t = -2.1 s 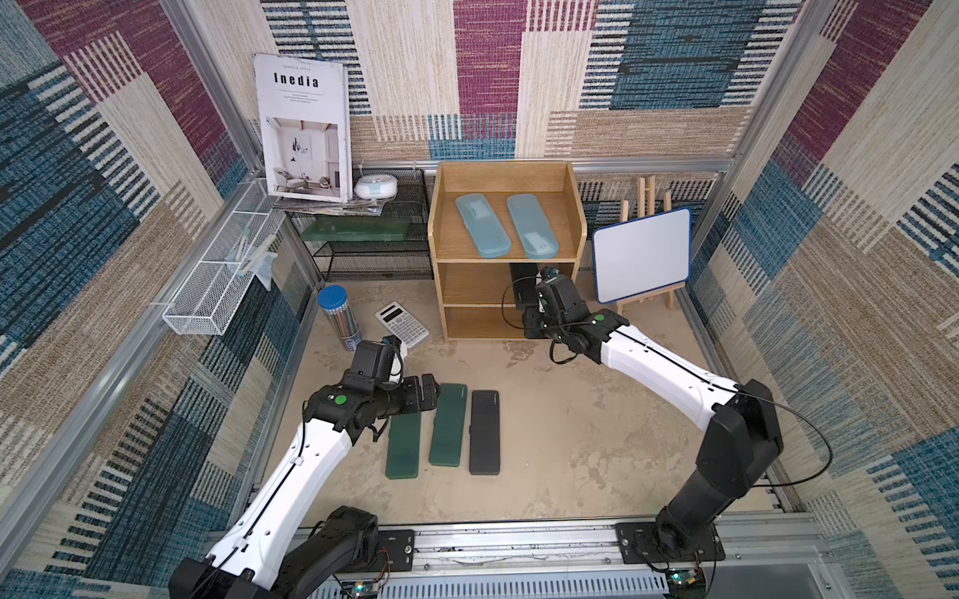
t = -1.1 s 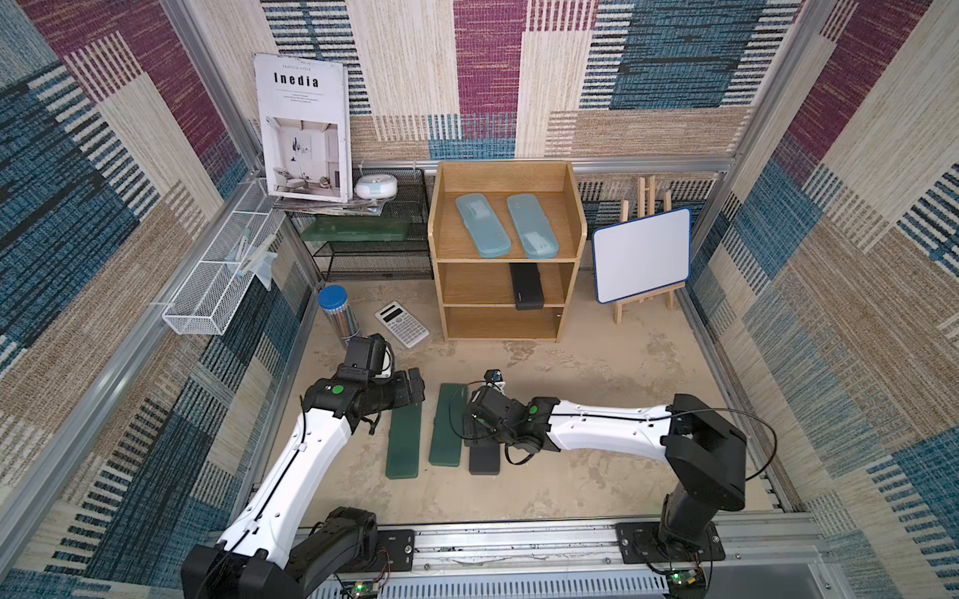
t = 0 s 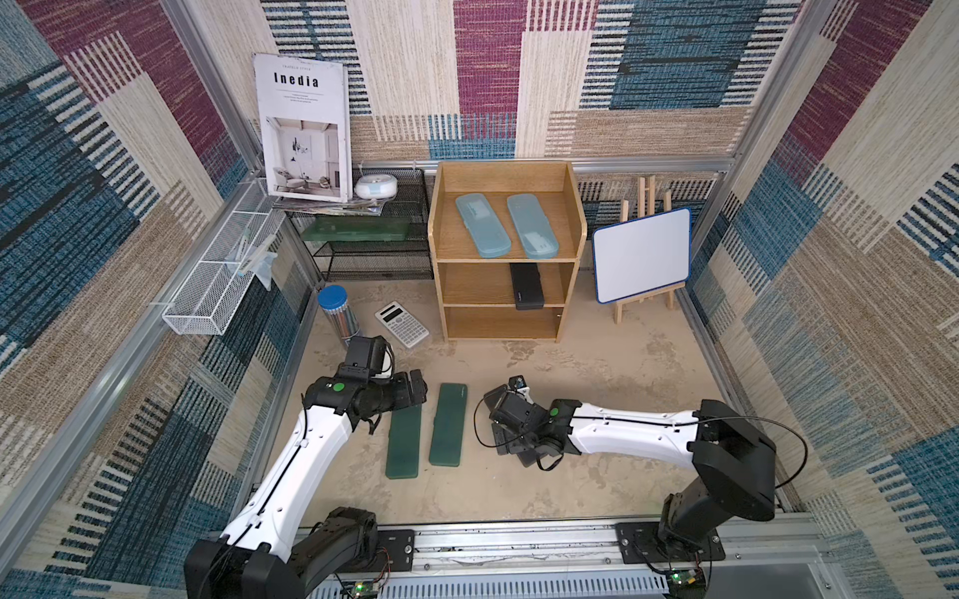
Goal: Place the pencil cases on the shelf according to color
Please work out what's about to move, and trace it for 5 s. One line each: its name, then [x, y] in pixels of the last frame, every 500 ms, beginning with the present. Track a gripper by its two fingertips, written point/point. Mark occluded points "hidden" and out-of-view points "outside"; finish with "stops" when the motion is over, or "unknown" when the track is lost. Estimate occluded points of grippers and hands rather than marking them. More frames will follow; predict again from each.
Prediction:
black pencil case: [514, 425] [514, 424] [514, 424] [512, 424] [510, 409] [511, 380] [499, 320] [479, 290] stops
robot's right gripper: [500, 435]/[537, 425] [505, 457]/[540, 440] [518, 461]/[552, 440] [515, 465]/[543, 450] [513, 454]/[539, 440] [510, 427]/[539, 416] [489, 361]/[518, 357] [469, 328]/[496, 324] [466, 323]/[499, 319] [470, 330]/[503, 326] [485, 359]/[501, 356]

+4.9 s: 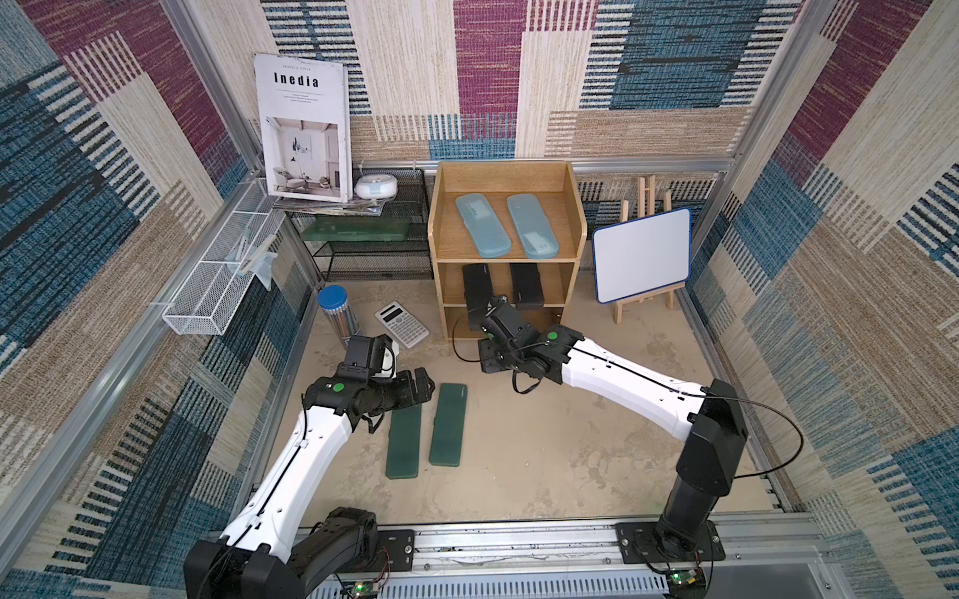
dark green pencil case: [448, 424] [448, 424] [448, 424] [448, 424] [448, 424] [448, 424] [450, 423] [484, 418] [506, 415] stops
robot's left gripper: [397, 397]/[434, 386] [397, 397]/[433, 386] [396, 398]/[433, 386] [398, 399]/[435, 387] [409, 408]/[447, 399] [426, 429]/[466, 423] [430, 437]/[469, 434] [449, 439]/[487, 440] [484, 419]/[524, 420] [412, 417]/[453, 410] [378, 429]/[418, 414]
robot's right gripper: [481, 352]/[504, 348] [474, 340]/[485, 338] [469, 313]/[479, 312] [466, 312]/[477, 311] [467, 355]/[493, 348] [495, 407]/[528, 398] [522, 411]/[557, 406] [533, 411]/[570, 407] [550, 405]/[589, 403] [510, 420]/[547, 410] [505, 441]/[540, 427]

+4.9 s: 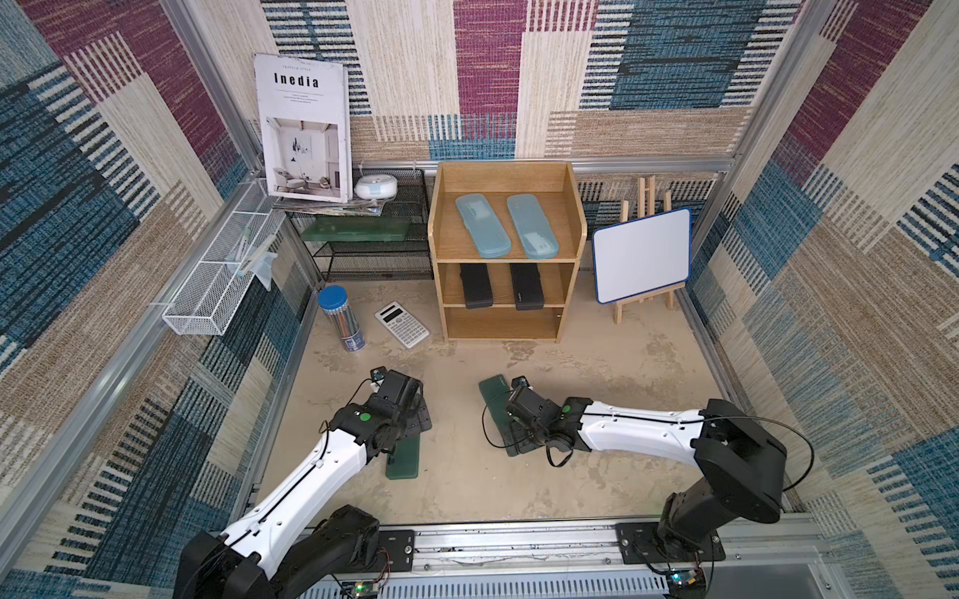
dark green pencil case: [506, 415] [506, 415] [506, 415] [508, 410] [529, 376] [530, 334] [529, 339] [529, 343] [529, 338] [527, 325] [527, 324]
robot's right gripper: [506, 437]/[541, 423] [506, 447]/[540, 431] [509, 450]/[541, 435] [511, 443]/[535, 432] [523, 409]/[549, 404] [523, 367]/[548, 366] [518, 359]/[551, 358] [538, 382]/[555, 382] [529, 378]/[541, 377] [525, 357]/[537, 356] [529, 350]/[544, 349]

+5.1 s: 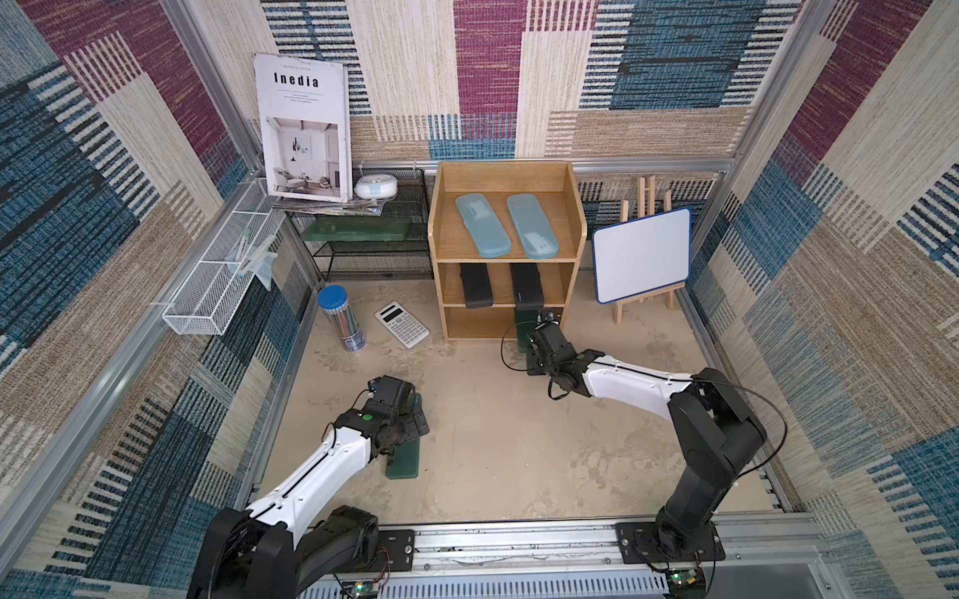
dark green pencil case: [403, 436] [414, 435] [438, 422] [440, 419] [436, 418] [440, 414] [466, 385] [473, 342] [475, 331] stops
robot's left gripper: [381, 439]/[419, 423] [398, 454]/[436, 440] [427, 427]/[465, 417] [366, 437]/[404, 414] [355, 444]/[391, 418] [354, 446]/[390, 419] [361, 441]/[397, 416] [370, 433]/[405, 409] [374, 435]/[409, 413] stops
robot's right gripper: [530, 353]/[547, 352] [523, 386]/[552, 382] [513, 393]/[548, 384] [455, 424]/[482, 400] [444, 447]/[467, 418] [450, 446]/[469, 423] [471, 412]/[494, 399] [470, 366]/[494, 363] [465, 357]/[496, 355] [483, 378]/[499, 376] [477, 370]/[490, 368]

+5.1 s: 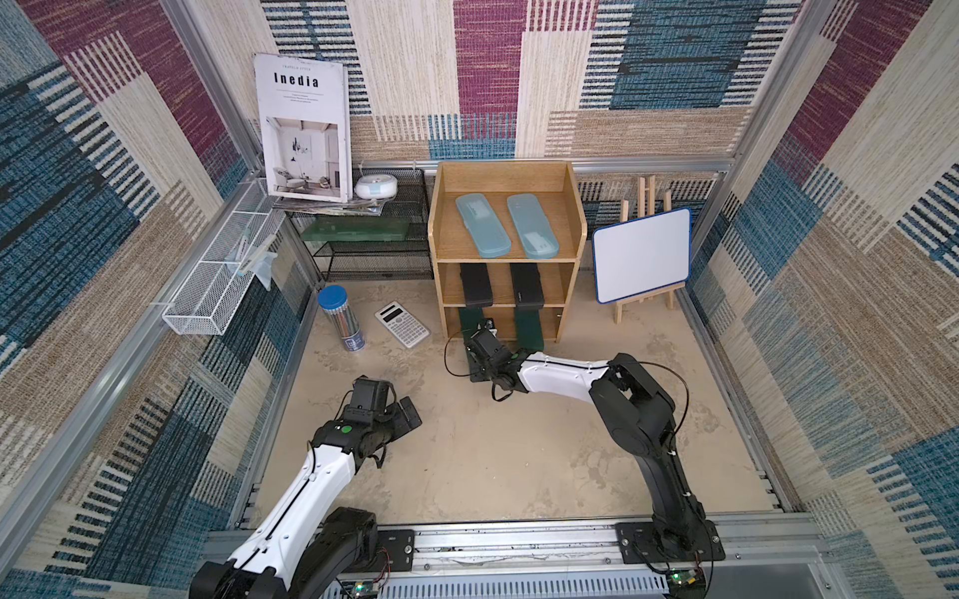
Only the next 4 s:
robot's left gripper: [381, 433]/[415, 413] [380, 433]/[415, 413] [367, 414]/[404, 397] [349, 392]/[389, 377] [354, 375]/[393, 368] [352, 368]/[391, 362] [352, 363]/[390, 357] stops
robot's right gripper: [474, 362]/[488, 361] [467, 350]/[480, 348] [488, 360]/[525, 352] [588, 343]/[631, 344] [621, 338]/[662, 346] [623, 334]/[664, 339] [627, 340]/[669, 345] [636, 353]/[675, 358] [632, 351]/[671, 356]

